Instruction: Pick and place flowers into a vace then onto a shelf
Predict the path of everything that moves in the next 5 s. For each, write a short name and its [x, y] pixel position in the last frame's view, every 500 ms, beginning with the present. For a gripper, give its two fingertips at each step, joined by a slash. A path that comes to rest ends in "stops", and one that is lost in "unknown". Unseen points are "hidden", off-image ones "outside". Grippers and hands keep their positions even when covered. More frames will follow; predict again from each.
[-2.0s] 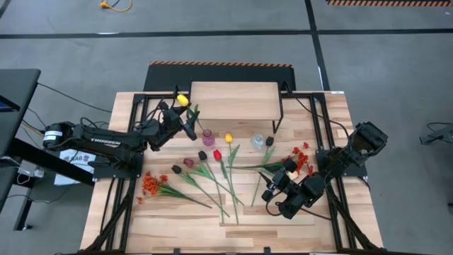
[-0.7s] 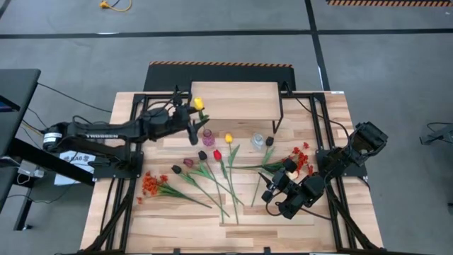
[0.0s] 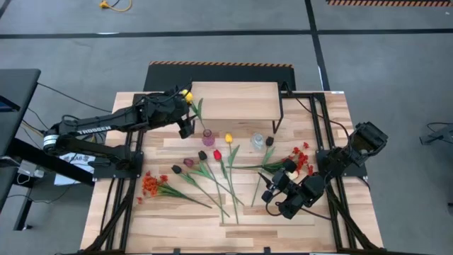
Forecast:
pale peach tulip: [268, 171] [268, 171] [268, 171] [268, 171] [268, 171] [268, 171] [268, 171] [271, 178] [278, 188] [285, 184] [292, 178]
red flower bunch: [287, 162] [287, 162] [287, 162] [287, 162] [287, 162] [287, 162] [287, 162] [290, 163] [295, 166] stops
robot's left gripper: [191, 105]/[196, 115] [185, 104]/[191, 113] [187, 107]/[191, 117] [199, 143]/[198, 156] stops
robot's right gripper: [259, 172]/[262, 168] [259, 172]/[262, 168] [259, 172]/[262, 168] [259, 173]/[262, 168] [258, 182]/[260, 177] [276, 179]/[277, 174] [282, 174]/[283, 169] [284, 179]/[285, 178] [292, 193]/[292, 193] [309, 181]/[308, 181] [303, 179]/[303, 179]

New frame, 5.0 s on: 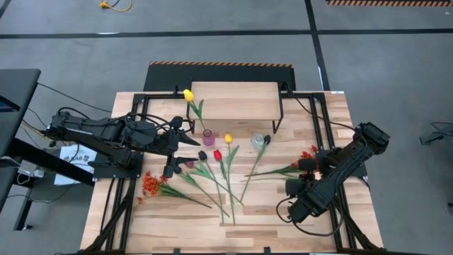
pale peach tulip: [292, 178] [275, 200] [274, 179] [265, 159] [255, 146] [249, 145] [243, 149] [238, 152] stops
robot's left gripper: [200, 146]/[198, 159] [200, 146]/[198, 159] [200, 146]/[198, 159] [201, 146]/[199, 159] [217, 155]/[216, 167] [221, 150]/[223, 161] [218, 147]/[221, 157] [222, 154]/[224, 162] [233, 160]/[234, 168] stops
robot's right gripper: [303, 179]/[303, 179] [281, 197]/[281, 197] [280, 173]/[280, 173] [276, 153]/[276, 152] [265, 133]/[264, 132] [256, 138]/[256, 138] [249, 139]/[249, 139] [246, 143]/[246, 143] stops

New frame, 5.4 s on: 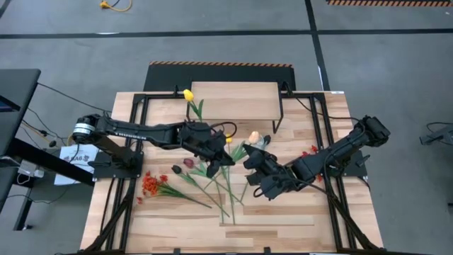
pale peach tulip: [238, 152] [239, 154] [235, 152] [222, 142] [210, 143] [199, 143] [195, 149] [199, 161] [202, 166] [202, 146] [202, 138]
robot's left gripper: [234, 163]/[234, 163] [234, 163]/[234, 163] [230, 159]/[230, 159] [218, 150]/[218, 150] [208, 152]/[208, 152] [203, 159]/[203, 160] [191, 152]/[191, 153] [192, 167]/[192, 168] [205, 170]/[204, 171] [210, 146]/[210, 147] [209, 141]/[209, 142]
robot's right gripper: [244, 146]/[244, 146] [244, 145]/[242, 144] [246, 153]/[243, 152] [247, 156]/[247, 153] [254, 145]/[257, 140] [266, 150]/[266, 150] [239, 187]/[239, 187] [240, 182]/[240, 182] [271, 174]/[271, 174] [272, 169]/[272, 169] [270, 164]/[269, 163]

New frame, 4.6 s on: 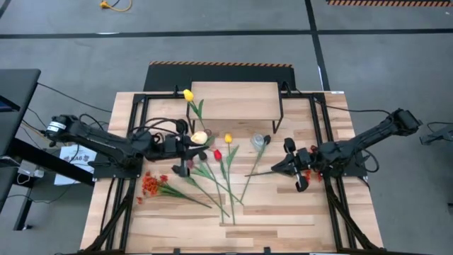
pale peach tulip: [202, 143] [202, 137] [202, 131] [205, 123] [207, 116] [203, 115] [203, 113] [204, 111] stops
robot's left gripper: [209, 144]/[209, 145] [209, 140]/[209, 141] [210, 130]/[210, 131] [213, 122]/[213, 122] [212, 122]/[212, 122] [208, 121]/[208, 122] [207, 119]/[207, 119] stops

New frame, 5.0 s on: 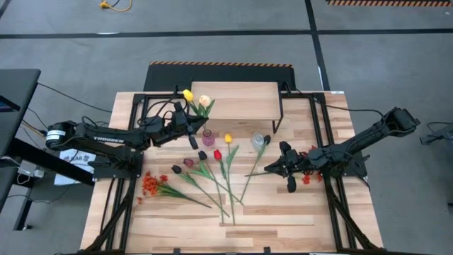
pale peach tulip: [205, 110] [206, 113] [219, 129] stops
robot's left gripper: [208, 117]/[208, 118] [207, 116]/[209, 119] [207, 116]/[209, 121] [207, 117]/[209, 123] [205, 130]/[206, 136] [204, 139]/[205, 146] stops
robot's right gripper: [264, 169]/[264, 169] [264, 169]/[264, 169] [264, 169]/[264, 169] [264, 169]/[264, 169] [265, 170]/[265, 170] [270, 171]/[270, 171] [267, 162]/[267, 162] [267, 158]/[267, 158] [266, 150]/[266, 150] stops

